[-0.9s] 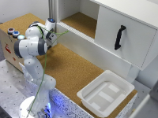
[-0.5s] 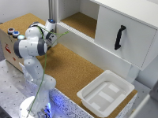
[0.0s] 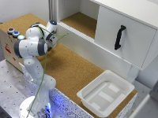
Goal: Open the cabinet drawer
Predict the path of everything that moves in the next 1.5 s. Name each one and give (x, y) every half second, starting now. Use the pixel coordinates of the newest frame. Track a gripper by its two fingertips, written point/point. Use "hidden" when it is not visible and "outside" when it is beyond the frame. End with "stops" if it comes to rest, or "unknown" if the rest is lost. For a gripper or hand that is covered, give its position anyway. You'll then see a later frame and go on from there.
wooden cabinet drawer: (28, 46) (28, 46) (30, 47) (32, 49)
gripper: (47, 44)/(45, 43) (47, 44)/(46, 43) (48, 45)/(47, 44) (51, 47)/(49, 45)

